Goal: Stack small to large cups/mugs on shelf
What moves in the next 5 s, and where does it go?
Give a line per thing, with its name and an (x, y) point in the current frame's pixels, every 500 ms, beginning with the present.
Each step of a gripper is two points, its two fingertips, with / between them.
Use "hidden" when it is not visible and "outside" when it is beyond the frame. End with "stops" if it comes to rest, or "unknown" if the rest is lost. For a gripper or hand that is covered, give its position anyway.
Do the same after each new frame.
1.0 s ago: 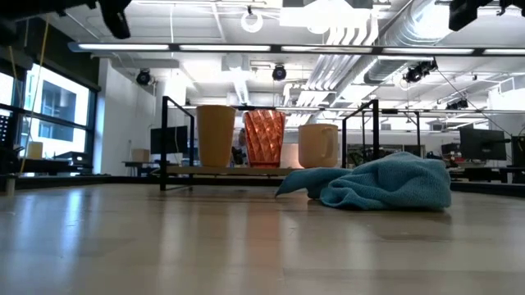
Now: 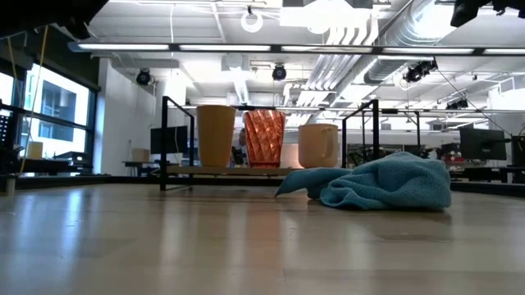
left gripper: outside outside (136, 27)/(140, 38) (136, 32)/(142, 44) (134, 33)/(140, 44) (132, 51)/(139, 61) (131, 62)/(139, 73) stops
right gripper: outside outside outside outside outside outside (423, 9)/(435, 1) (422, 8)/(434, 0) (416, 14)/(428, 2) (409, 26)/(420, 10) (405, 49)/(417, 37)

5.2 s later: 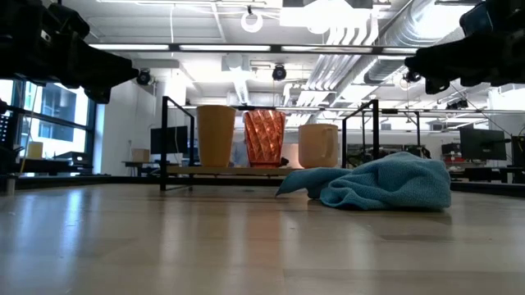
right gripper: (404, 62)/(416, 52) (403, 77)/(414, 69) (402, 92)/(411, 85) (401, 98)/(410, 92) stops

